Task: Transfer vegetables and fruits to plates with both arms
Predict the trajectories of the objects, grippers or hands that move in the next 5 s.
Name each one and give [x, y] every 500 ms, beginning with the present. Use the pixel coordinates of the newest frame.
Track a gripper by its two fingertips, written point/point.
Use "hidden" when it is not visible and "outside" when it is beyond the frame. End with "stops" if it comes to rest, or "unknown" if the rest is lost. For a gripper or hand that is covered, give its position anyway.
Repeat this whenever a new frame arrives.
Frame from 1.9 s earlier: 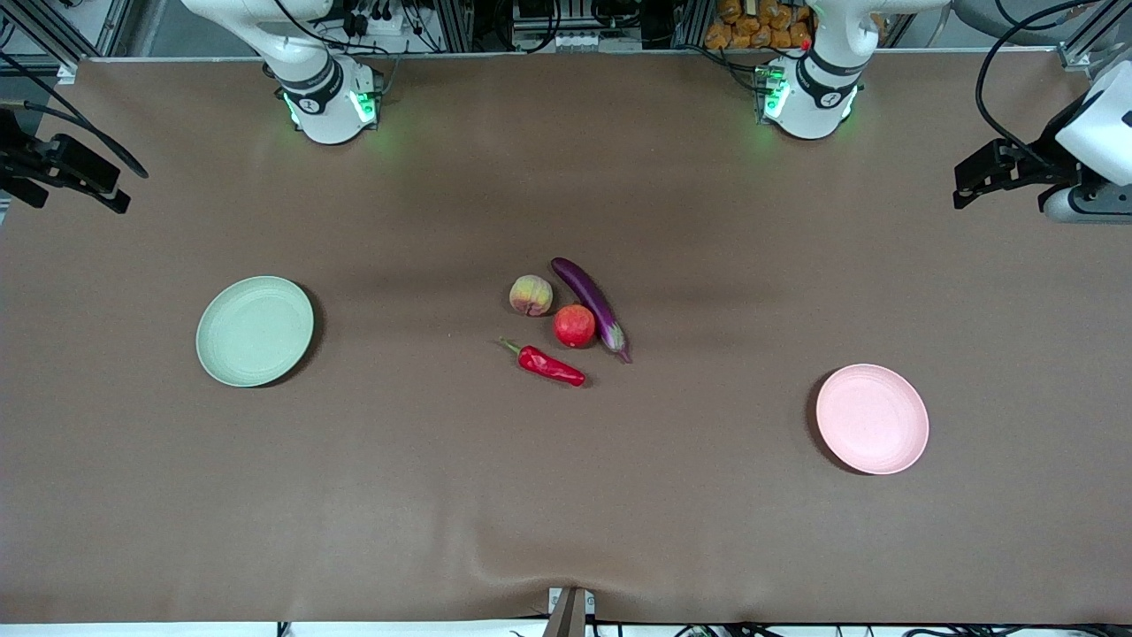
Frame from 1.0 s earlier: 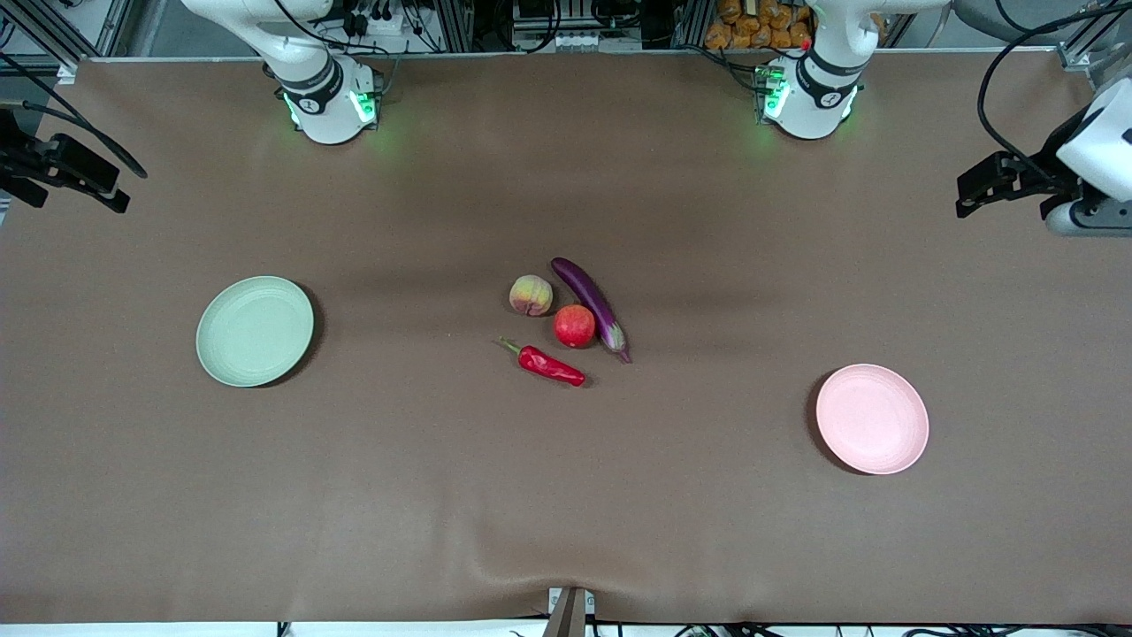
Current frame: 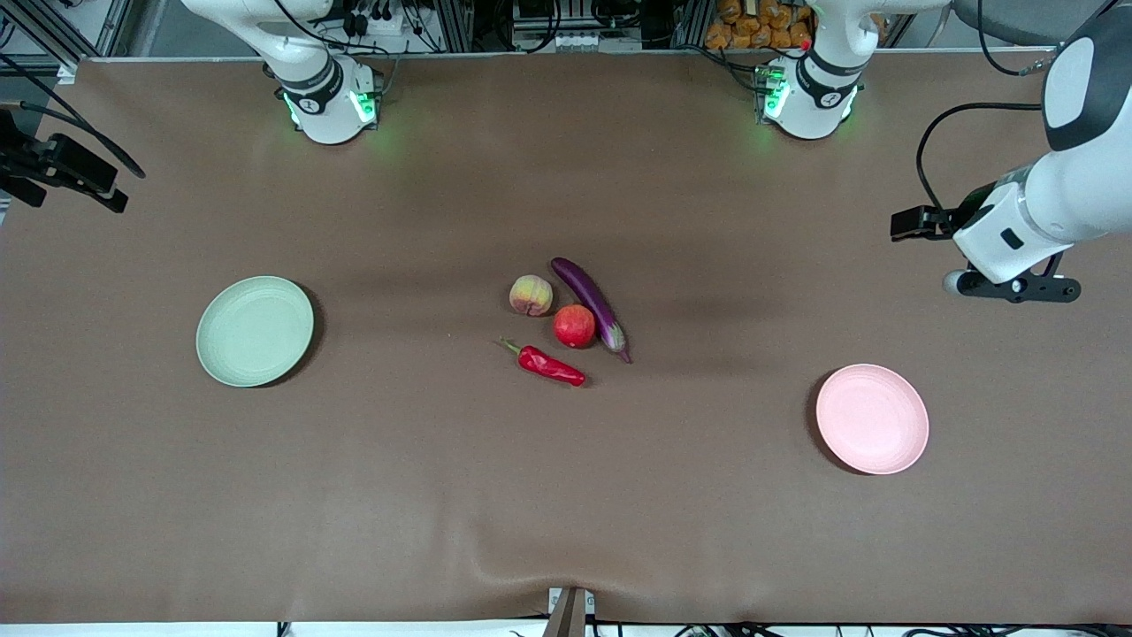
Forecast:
robot's left gripper: [895, 236]/[960, 240] [848, 295]/[902, 290] [740, 348]/[787, 329] [627, 336]/[670, 311] [620, 352]/[658, 321] [600, 346]/[635, 317] [591, 343]/[626, 315] [590, 348]/[624, 320] [588, 343]/[620, 314] [594, 339]/[617, 313] [608, 327]/[620, 314]

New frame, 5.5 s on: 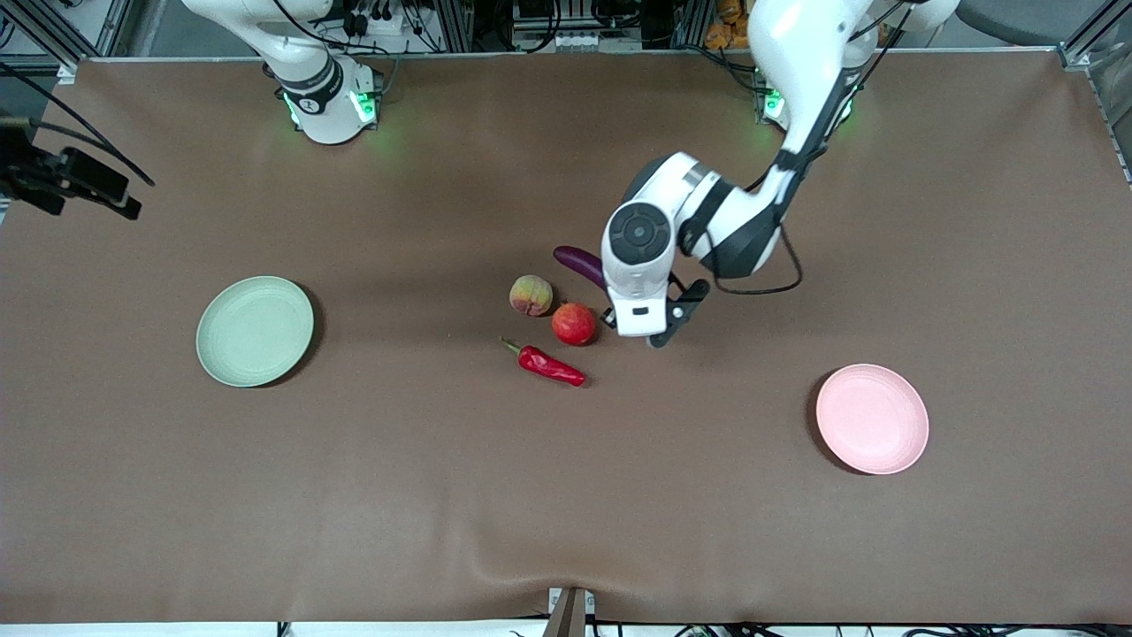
purple eggplant: [610, 281] [718, 332] [826, 383] [876, 403] [884, 400] [891, 396] stops
red pomegranate: [573, 322] [573, 322] [573, 322] [573, 322] [573, 322] [573, 322] [573, 322] [573, 322] [547, 329] [485, 340] [327, 338]
robot's left gripper: [627, 311]/[639, 297] [753, 338]/[766, 322] [870, 411]/[883, 395] [915, 441]/[925, 427] [908, 430]/[919, 416] [905, 429]/[921, 408] [901, 440]/[929, 403] [924, 439]/[954, 400] [928, 441]/[968, 408] [871, 465]/[915, 437] [762, 464]/[800, 431]
robot's right gripper: [67, 210]/[138, 214] [165, 258]/[229, 256] [307, 284]/[364, 295] [469, 305]/[519, 324] [536, 316]/[585, 328] [543, 318]/[592, 319] [553, 318]/[600, 317] [554, 322]/[598, 320] [548, 323]/[589, 322] [462, 331]/[508, 342] [278, 349]/[325, 358]

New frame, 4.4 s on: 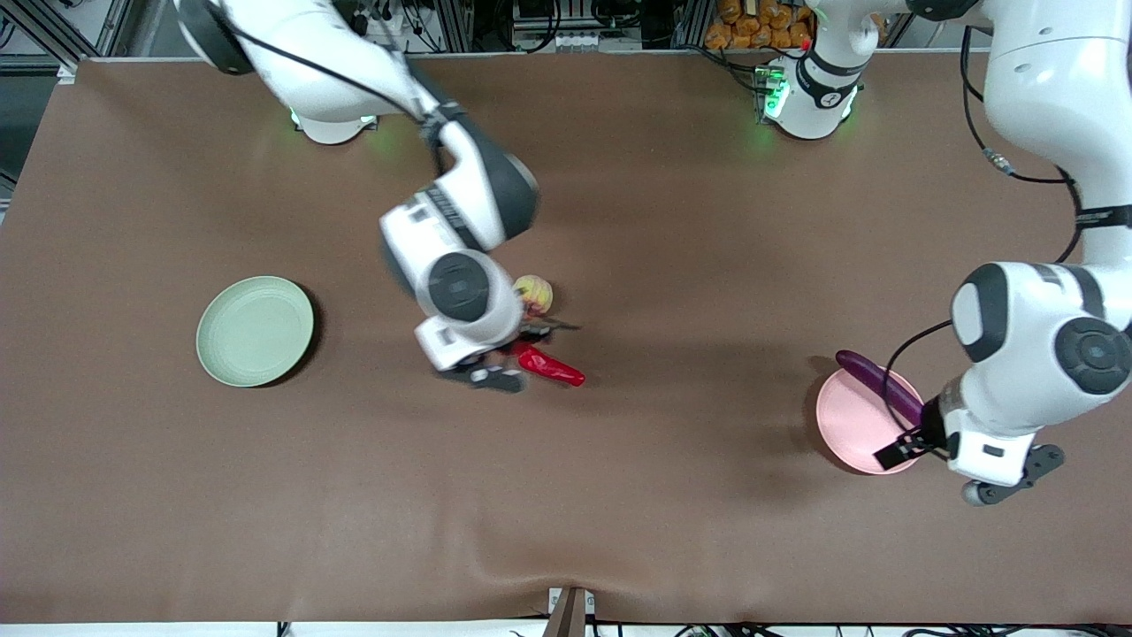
red pomegranate: [508, 340] [350, 339] [254, 334] [239, 324] [230, 316] [236, 315] [242, 313] hidden hidden hidden [242, 313]
red chili pepper: [548, 366] [548, 366] [548, 366] [548, 366] [548, 366] [548, 366] [548, 366] [570, 367] [596, 368] [709, 384] [838, 403]
robot's left gripper: [884, 460]/[929, 434] [780, 468]/[819, 436] [662, 433]/[698, 399] [591, 396]/[617, 358] [565, 373]/[586, 333] [566, 386]/[585, 347] [562, 390]/[581, 353] [562, 382]/[568, 369] [602, 383]/[608, 371] [714, 410]/[722, 397] [859, 432]/[868, 420]
robot's right gripper: [491, 327]/[536, 335] [298, 351]/[346, 360] [207, 324]/[251, 327] [195, 318]/[235, 321] [211, 313]/[250, 316] [216, 316]/[256, 320] [197, 315]/[242, 320] [239, 312]/[284, 328] [292, 302]/[335, 325] [401, 285]/[444, 311] [499, 254]/[538, 281]

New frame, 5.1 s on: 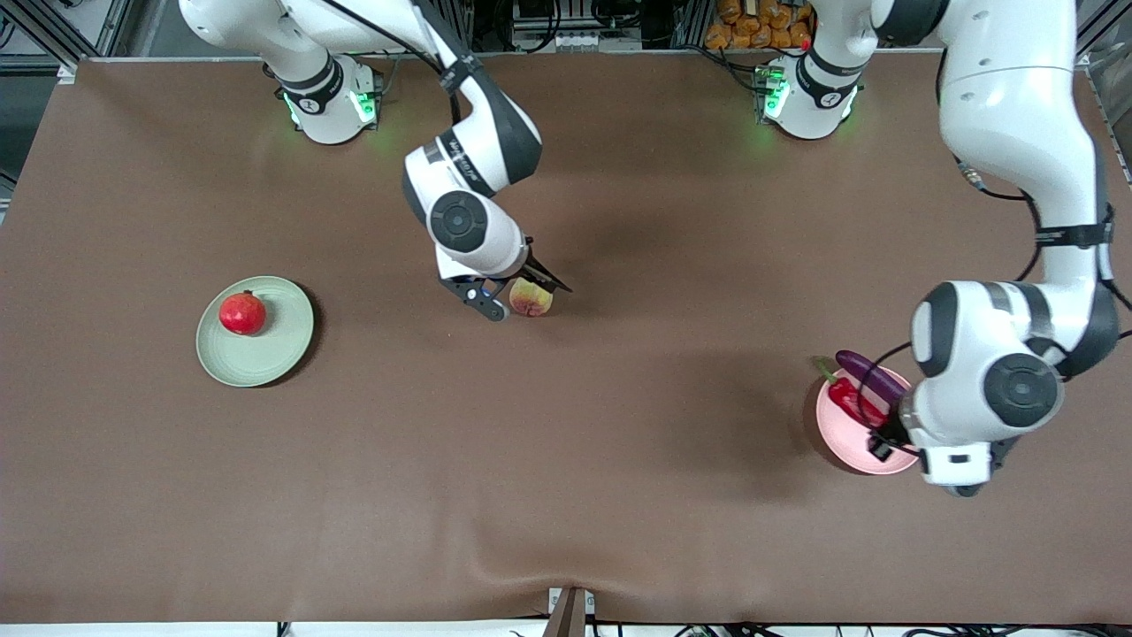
red chili pepper: [856, 405] [861, 421] [858, 428] stops
yellow-pink peach: [531, 296] [531, 299] [531, 301] [440, 317] [349, 334] [258, 350] [261, 349] [264, 349] stops
robot's left gripper: [875, 435]/[885, 423] [882, 449]/[890, 437] [876, 456]/[894, 433] [875, 465]/[904, 427] [885, 472]/[917, 435] [886, 433]/[926, 400] [891, 340]/[940, 315] [863, 281]/[922, 279] [900, 277]/[964, 281] [949, 249]/[1020, 251] [976, 224]/[1053, 226]
robot's right gripper: [506, 253]/[545, 280] [519, 275]/[554, 301] [519, 283]/[550, 304] [476, 286]/[511, 307] [293, 325]/[334, 336] [236, 343]/[276, 345] [235, 344]/[274, 345] [235, 341]/[276, 341] [196, 362]/[247, 359] [94, 351]/[158, 345] outside/[74, 245]

